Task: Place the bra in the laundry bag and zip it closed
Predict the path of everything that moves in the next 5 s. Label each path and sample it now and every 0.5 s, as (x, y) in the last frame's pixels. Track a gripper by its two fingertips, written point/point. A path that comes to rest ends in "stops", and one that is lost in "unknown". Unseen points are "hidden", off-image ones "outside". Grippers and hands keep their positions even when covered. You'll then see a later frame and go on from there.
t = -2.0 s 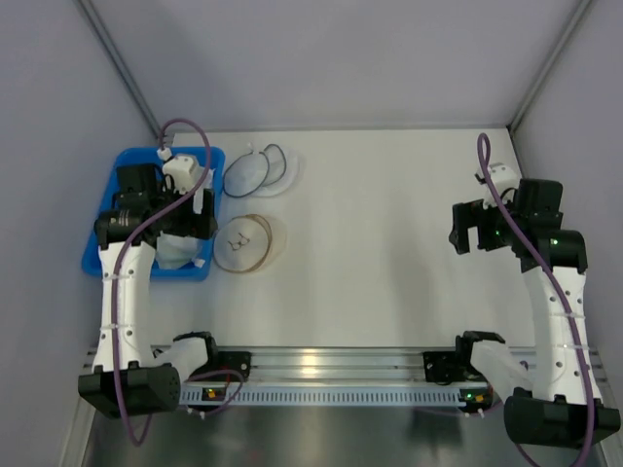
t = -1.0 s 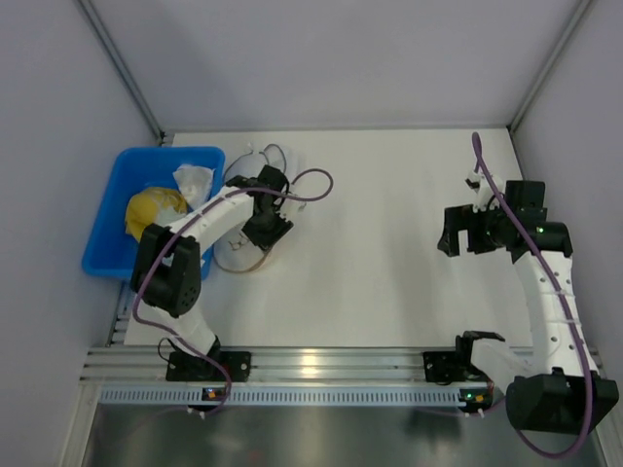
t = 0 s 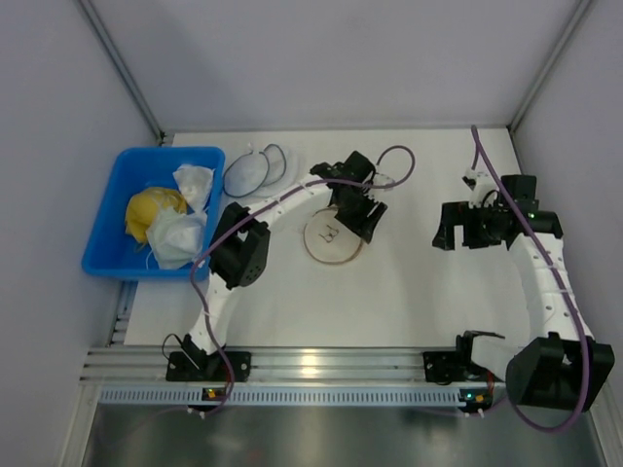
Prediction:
beige-rimmed mesh laundry bag: (339, 234) (339, 234) (339, 234) (339, 234) (339, 235) (351, 231) (378, 224) (415, 227) stops
robot's left gripper: (355, 231)/(369, 241) (320, 249)/(325, 266) (332, 252)/(332, 269) (337, 262)/(336, 273) (337, 260)/(337, 260) (328, 222)/(328, 222) (321, 198)/(327, 200) (272, 163)/(297, 165) (155, 194)/(184, 191) (159, 230)/(183, 227) (182, 244)/(187, 243)
robot's right gripper: (434, 242)/(465, 239) (415, 231)/(429, 235) (377, 234)/(389, 238) (369, 233)/(378, 238) (368, 236)/(368, 236) (384, 235)/(384, 235) (431, 235)/(431, 235) (468, 247)/(468, 247) (467, 234)/(492, 252) (481, 209)/(511, 221) (476, 207)/(506, 218)

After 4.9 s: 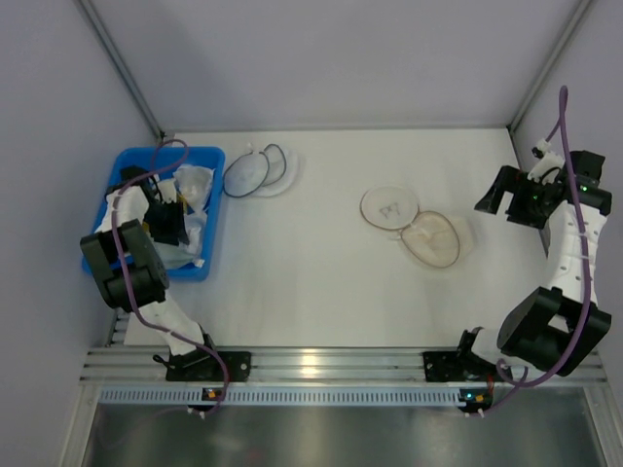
white satin bra: (193, 189) (185, 197) (183, 171) (227, 151) (299, 200) (322, 213) (329, 201) (332, 213) (328, 227) (346, 268) (353, 282)
robot's left gripper: (179, 244)/(188, 242) (168, 206)/(168, 206) (157, 152)/(157, 152) (194, 114)/(194, 114) (281, 166)/(281, 166) (309, 186)/(309, 186) (316, 169)/(316, 169) (304, 194)/(304, 194) (276, 216)/(276, 216) (291, 269)/(283, 279) (295, 260)/(293, 280)
robot's right gripper: (476, 207)/(507, 217) (474, 207)/(504, 217) (466, 205)/(495, 213) (449, 204)/(476, 206) (430, 206)/(452, 202) (390, 241)/(403, 224) (354, 248)/(365, 225) (359, 225)/(359, 225) (366, 236)/(366, 236) (376, 273)/(376, 273) (385, 305)/(385, 302)

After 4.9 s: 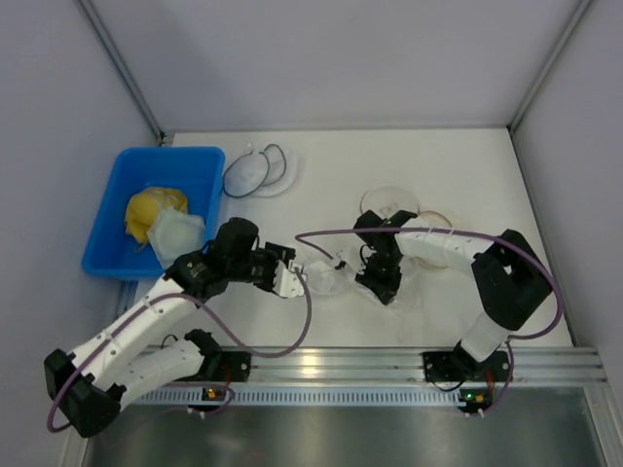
white satin bra: (352, 282) (354, 284) (354, 285) (347, 282) (321, 258) (320, 259) (320, 259) (320, 259) (320, 258) stops
robot's left gripper: (295, 258)/(292, 278) (277, 236)/(284, 252) (268, 245)/(280, 257) (266, 249)/(266, 249) (248, 195)/(248, 195) (295, 234)/(295, 234) (296, 241)/(303, 256) (273, 197)/(291, 215) (263, 193)/(283, 208) (258, 195)/(278, 210) (243, 206)/(265, 214)
robot's right gripper: (384, 303)/(384, 302) (383, 303)/(390, 284) (411, 272)/(425, 255) (420, 265)/(435, 251) (415, 263)/(429, 250) (409, 261)/(420, 252) (413, 269)/(422, 262) (403, 291)/(411, 281) (409, 290)/(409, 290) (414, 245)/(414, 245) (378, 240)/(378, 240)

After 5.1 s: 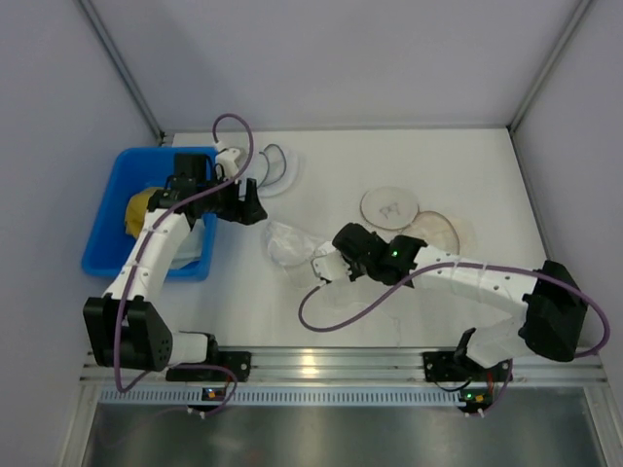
robot's left gripper: (244, 209)/(266, 215) (243, 211)/(265, 217) (241, 209)/(264, 215) (244, 195)/(265, 203) (326, 236)/(330, 260) (392, 313)/(379, 332) (405, 329)/(390, 340) (387, 333)/(387, 333) (373, 298)/(373, 298) (316, 229)/(316, 229) (287, 191)/(287, 191)
robot's right gripper: (368, 243)/(368, 243) (332, 260)/(332, 260) (326, 283)/(318, 269) (328, 242)/(328, 204) (421, 210)/(454, 184) (440, 226)/(475, 220) stops

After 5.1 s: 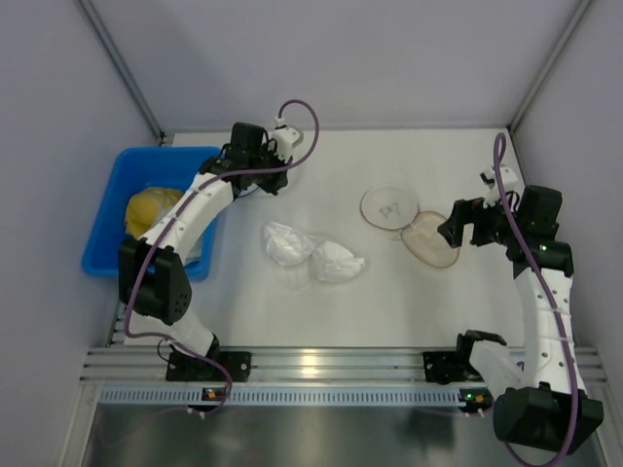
robot's left gripper: (287, 184)/(287, 184) (309, 195)/(309, 195) (302, 250)/(302, 250) (302, 248)/(298, 261) (268, 236)/(276, 245) (266, 245)/(274, 247) (302, 262)/(300, 272) (294, 267)/(291, 275) (293, 272)/(293, 272) (293, 255)/(293, 256) (282, 242)/(283, 245)
robot's right gripper: (440, 227)/(472, 219) (440, 229)/(472, 221) (436, 233)/(465, 224) (415, 248)/(439, 236) (390, 259)/(409, 250) (375, 264)/(391, 256) stops

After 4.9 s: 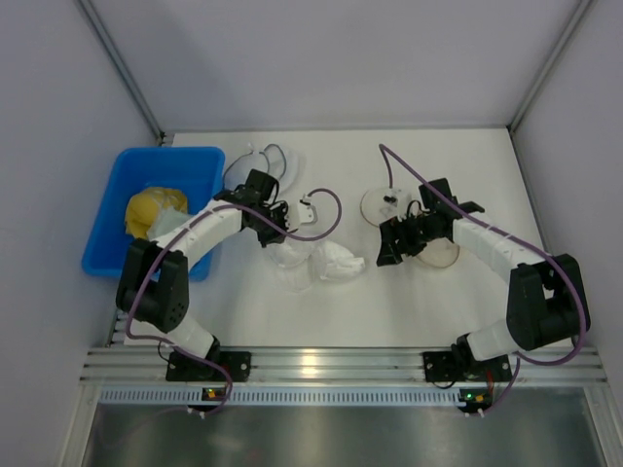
white satin bra: (313, 254) (313, 254) (313, 254) (314, 253) (315, 252) (315, 253) (322, 258) (324, 266) (322, 264) stops
robot's left gripper: (282, 241)/(283, 242) (264, 227)/(271, 234) (254, 239)/(264, 239) (264, 239)/(270, 237) (274, 232)/(274, 232) (280, 227)/(280, 227) (313, 235)/(313, 235) (349, 260)/(349, 260) (345, 259)/(345, 259) (342, 260)/(342, 260) (340, 256)/(340, 256)
robot's right gripper: (378, 263)/(394, 253) (375, 267)/(390, 260) (368, 273)/(381, 271) (362, 269)/(369, 269) (365, 268)/(365, 268) (361, 262)/(361, 262) (354, 263)/(354, 263) (355, 260)/(355, 260) (361, 246)/(379, 232) (361, 227)/(387, 217) (342, 253)/(363, 260)

